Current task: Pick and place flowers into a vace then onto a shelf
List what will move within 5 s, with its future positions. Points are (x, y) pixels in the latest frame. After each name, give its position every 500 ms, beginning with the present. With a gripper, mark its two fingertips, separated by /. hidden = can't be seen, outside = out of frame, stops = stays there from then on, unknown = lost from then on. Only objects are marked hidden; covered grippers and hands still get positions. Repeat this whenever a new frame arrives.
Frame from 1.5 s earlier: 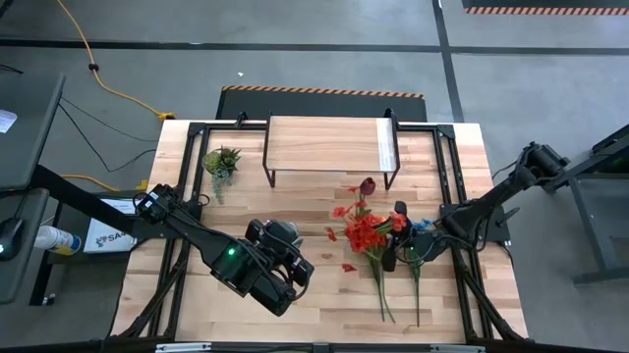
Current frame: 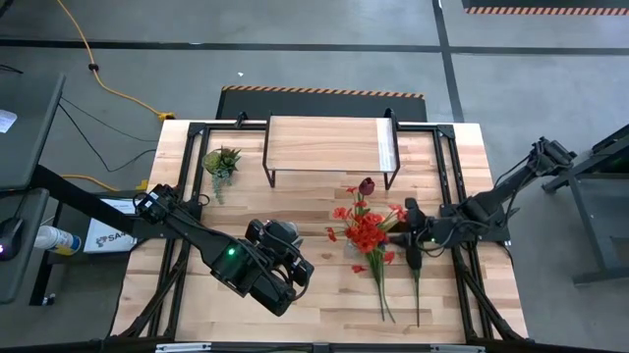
robot's left gripper: (296, 235)/(303, 240) (296, 236)/(303, 241) (296, 243)/(302, 248) (286, 246)/(292, 251) (262, 267)/(267, 273) (252, 272)/(258, 277) stops
robot's right gripper: (380, 239)/(380, 232) (403, 270)/(402, 264) (425, 280)/(425, 275) (433, 287)/(435, 283) (425, 280)/(427, 277) (425, 285)/(428, 283) (423, 290)/(425, 288) (418, 287)/(424, 280) (412, 276)/(420, 269) (416, 274)/(425, 267) (411, 283)/(420, 276)

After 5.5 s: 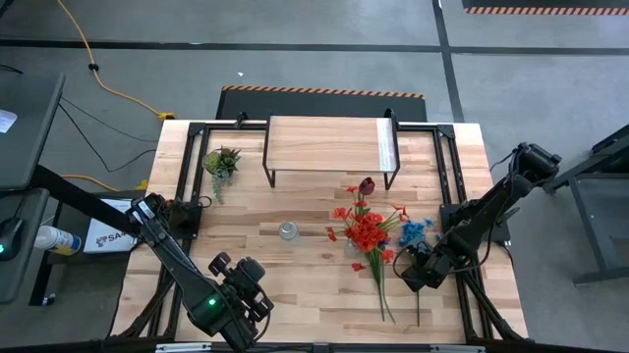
blue flower bouquet: (415, 257) (414, 256) (412, 257) (425, 228) (439, 159) (443, 130) (444, 113) (424, 127) (390, 162) (355, 197) (341, 210)
robot's left gripper: (253, 272)/(258, 277) (253, 272)/(258, 277) (253, 272)/(258, 277) (253, 272)/(258, 277) (253, 272)/(258, 277) (253, 272)/(258, 277) (264, 270)/(270, 275) (278, 249)/(281, 257) (276, 242)/(277, 254) (277, 248)/(278, 260) (284, 239)/(286, 260)
robot's right gripper: (412, 280)/(419, 275) (413, 277)/(417, 274) (421, 277)/(422, 276) (429, 254)/(430, 254) (431, 187)/(432, 187) (443, 122)/(443, 121) (421, 126)/(421, 126) (367, 187)/(367, 186) (330, 235)/(330, 234) (318, 248)/(318, 247) (320, 249)/(319, 248)

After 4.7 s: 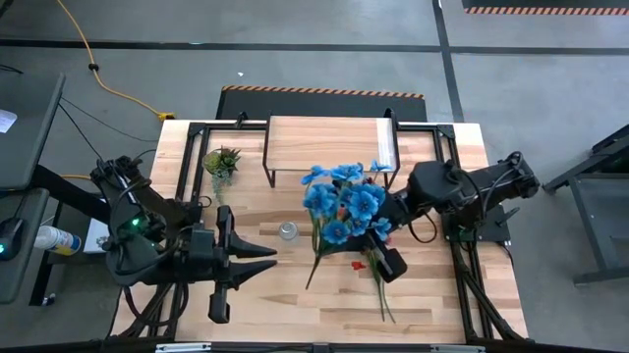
blue flower bouquet: (341, 211) (340, 210) (339, 208) (334, 207) (325, 206) (327, 200) (321, 196) (316, 195) (319, 200) (322, 199) (314, 200)
robot's left gripper: (278, 250)/(278, 263) (299, 234)/(302, 262) (314, 233)/(316, 261) (311, 235)/(314, 261) (310, 238)/(313, 264) (312, 230)/(317, 255) (320, 225)/(323, 243) (321, 234)/(322, 238) (321, 233)/(322, 237) (312, 232)/(313, 236) (305, 233)/(306, 237)
robot's right gripper: (320, 249)/(319, 248) (321, 250)/(320, 249) (319, 247)/(319, 246) (315, 243)/(315, 242) (313, 241)/(313, 240) (313, 237)/(312, 236) (312, 236)/(312, 236) (311, 236)/(311, 235) (312, 239)/(311, 235) (313, 240)/(311, 236) (316, 244)/(314, 240)

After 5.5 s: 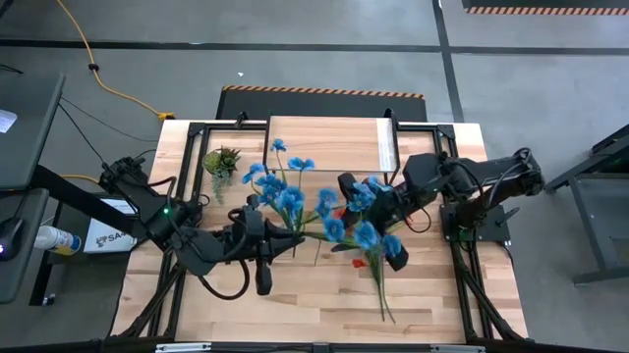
blue flower bouquet: (318, 205) (302, 180) (292, 179) (226, 172) (213, 175) (223, 179) (244, 178) (260, 177) (260, 178) (268, 182) (275, 187)
robot's left gripper: (304, 231)/(305, 235) (303, 225)/(304, 230) (297, 219)/(299, 223) (249, 205)/(251, 209) (244, 204)/(246, 208) (255, 211)/(258, 213) (266, 206)/(268, 208) (280, 204)/(282, 206) (278, 204)/(281, 205) (283, 209)/(285, 211) (283, 213)/(286, 214)
robot's right gripper: (332, 253)/(326, 243) (337, 238)/(332, 225) (368, 222)/(363, 209) (388, 209)/(382, 196) (387, 208)/(381, 194) (386, 208)/(381, 194) (386, 207)/(381, 194) (386, 208)/(381, 195) (386, 209)/(381, 196) (384, 204)/(380, 191) (384, 204)/(380, 191)

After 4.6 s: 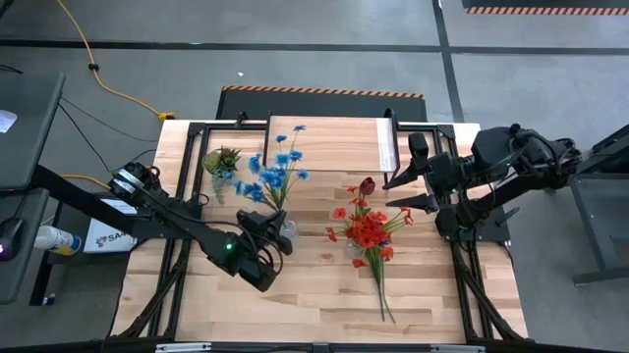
blue flower bouquet: (270, 182) (276, 188) (278, 195) (279, 200) stops
robot's left gripper: (283, 210)/(286, 212) (284, 214)/(287, 216) (282, 213)/(289, 217) (280, 218)/(290, 225) (279, 233)/(288, 242) (277, 253)/(285, 263) (274, 266)/(281, 277) (274, 265)/(281, 277) (272, 266)/(279, 278) (268, 270)/(275, 282) (261, 273)/(267, 286)
robot's right gripper: (384, 204)/(380, 191) (384, 204)/(380, 191) (384, 204)/(380, 191) (384, 204)/(380, 191) (384, 204)/(380, 191) (387, 207)/(382, 193) (425, 251)/(418, 241) (452, 259)/(453, 250) (452, 301)/(456, 291) (423, 328)/(429, 319) (409, 321)/(416, 313)

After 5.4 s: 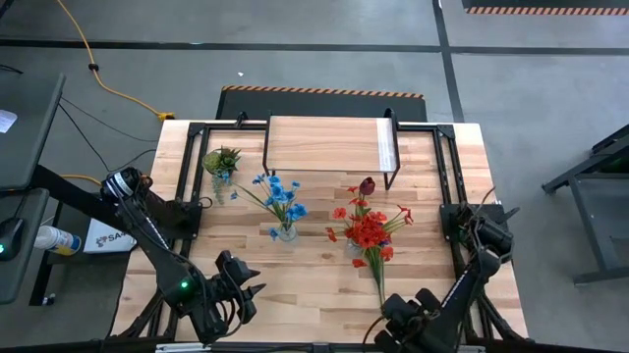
robot's right gripper: (394, 316)/(401, 309) (389, 322)/(396, 315) (404, 307)/(409, 303) (410, 312)/(415, 308) (392, 302)/(397, 298) (394, 299)/(398, 295) (399, 295)/(403, 291) (394, 294)/(398, 290) (381, 290)/(385, 287) (377, 288)/(383, 281) (372, 282)/(381, 275)

